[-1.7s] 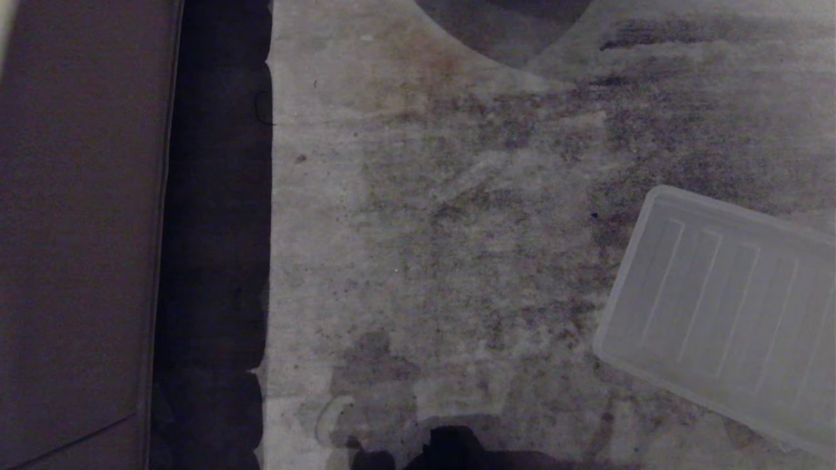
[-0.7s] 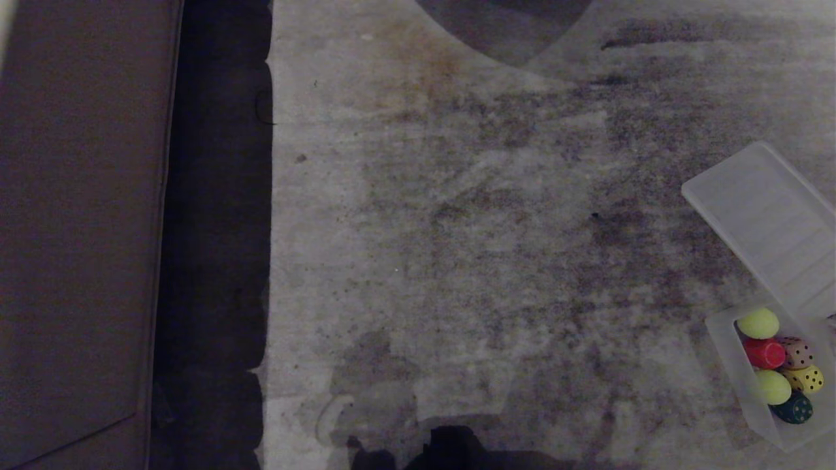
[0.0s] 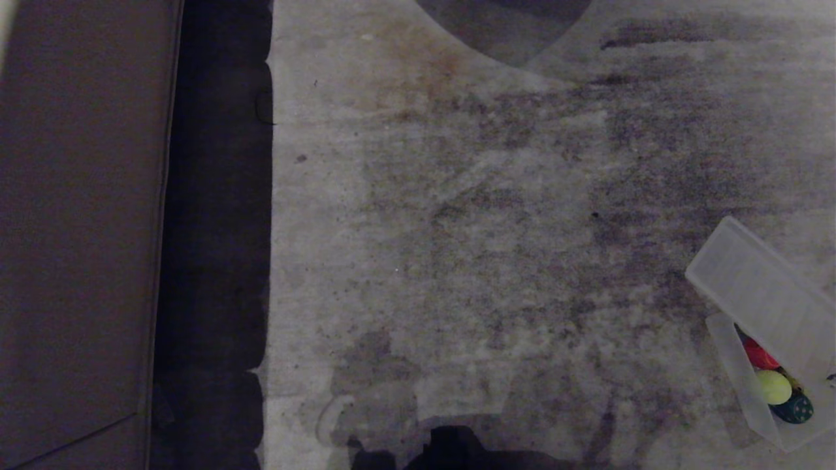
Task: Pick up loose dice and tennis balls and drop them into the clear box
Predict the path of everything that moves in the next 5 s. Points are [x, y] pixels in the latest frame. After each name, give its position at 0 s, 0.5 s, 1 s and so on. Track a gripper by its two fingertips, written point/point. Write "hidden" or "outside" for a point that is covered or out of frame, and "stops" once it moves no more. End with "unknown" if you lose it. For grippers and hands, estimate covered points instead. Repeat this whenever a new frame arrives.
clear plastic box lid: [775, 309] [788, 322] [802, 335] [810, 353] [808, 371] [803, 380] [804, 375] [811, 369] [814, 366] [807, 370] [803, 375]
robot's right gripper: [834, 383]/[834, 384] outside [831, 415]/[832, 416] outside [835, 468]/[835, 469] outside outside outside outside [831, 454]/[832, 454] [827, 453]/[830, 459]

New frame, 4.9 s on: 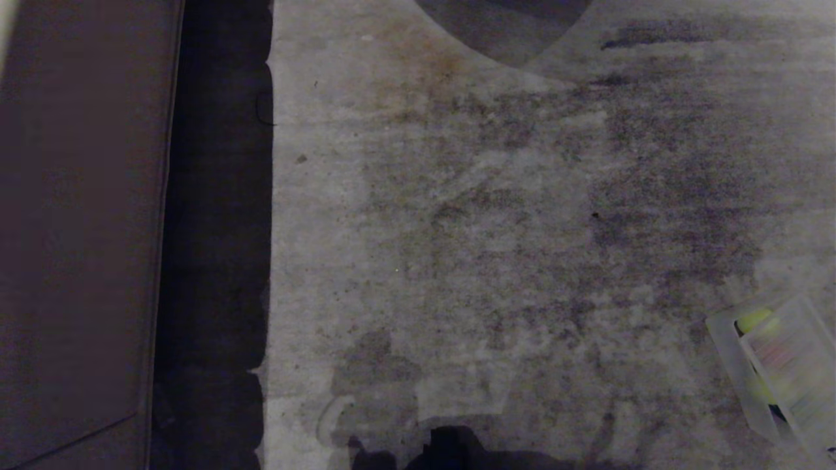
clear plastic box lid: [805, 373] [799, 379] [797, 377] [794, 371] [791, 367] [788, 364] stops
robot's right gripper: [829, 456]/[829, 457] [815, 442]/[827, 468] [795, 431]/[811, 468] [778, 412]/[788, 452] [780, 403]/[790, 444] [804, 408]/[815, 449] [793, 401]/[807, 441] [800, 409]/[818, 450] [784, 403]/[803, 442] [783, 404]/[803, 443] [790, 406]/[816, 445]

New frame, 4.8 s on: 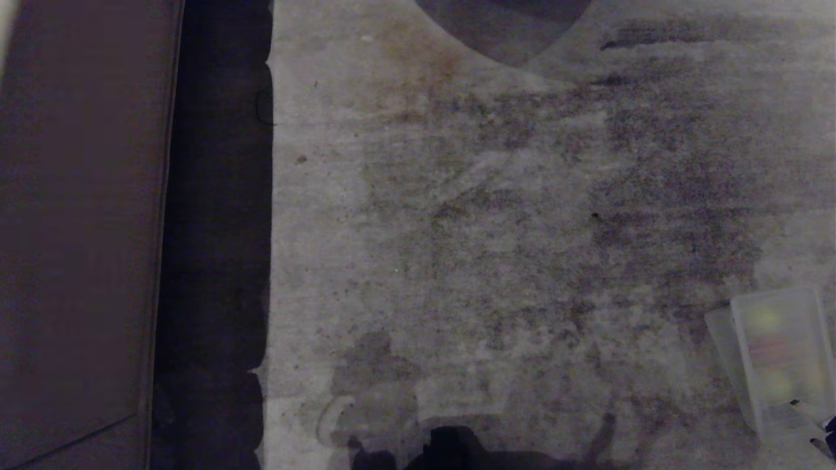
robot's right gripper: [789, 404]/[813, 443] [788, 417]/[820, 457] [788, 424]/[824, 464] [795, 431]/outside [810, 425]/outside [794, 430]/outside [764, 437]/outside [753, 438]/outside [760, 437]/outside [741, 435]/outside [739, 429]/[771, 464]

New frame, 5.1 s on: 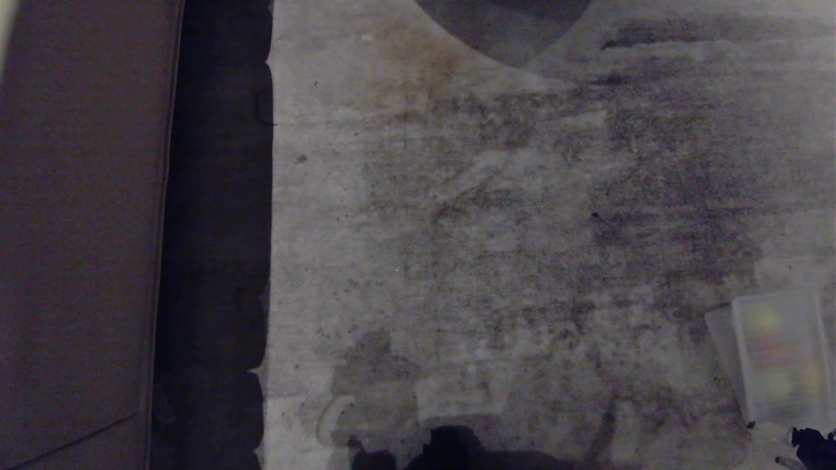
robot's right gripper: [746, 429]/[779, 464] [777, 427]/[812, 462] [776, 430]/[811, 466] [757, 433]/[791, 468] [768, 428]/[803, 461] [775, 430]/[811, 463] [764, 441]/outside [813, 424]/[835, 444] [785, 377]/[786, 377] [754, 409]/[755, 409] outside

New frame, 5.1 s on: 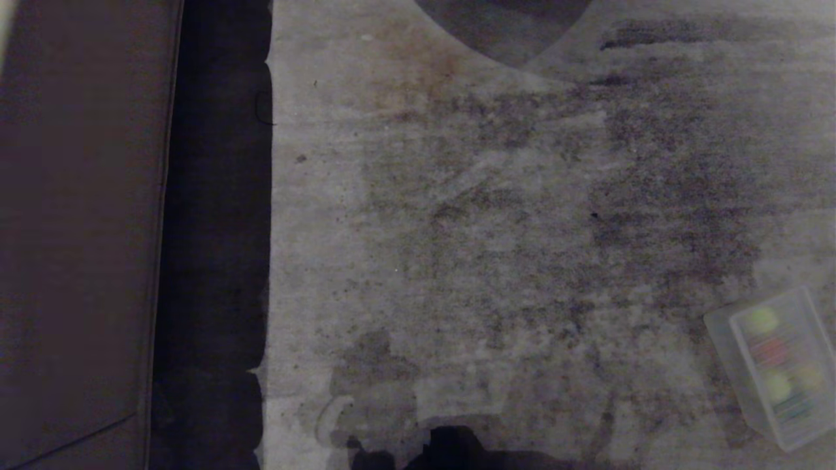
clear plastic box lid: [785, 367] [785, 367] [785, 367] [785, 367] [777, 374] [768, 385] [758, 398] [749, 410] [741, 425] [731, 440] [726, 455]

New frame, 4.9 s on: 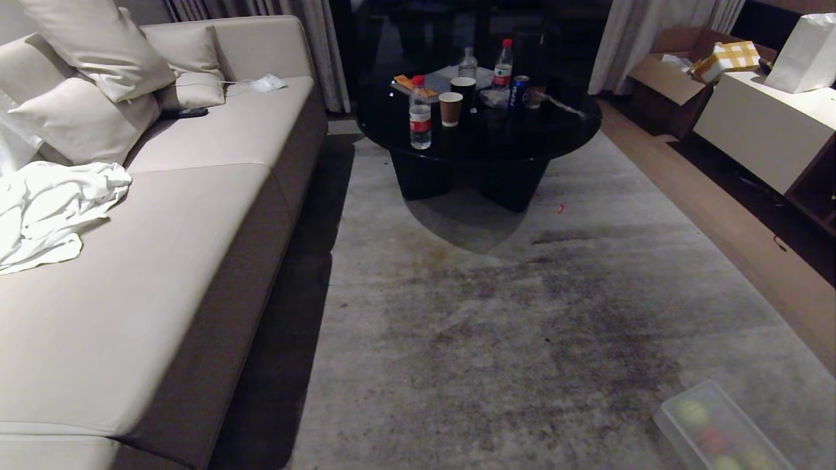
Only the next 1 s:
clear plastic box lid: [726, 450] [725, 466] [725, 469]

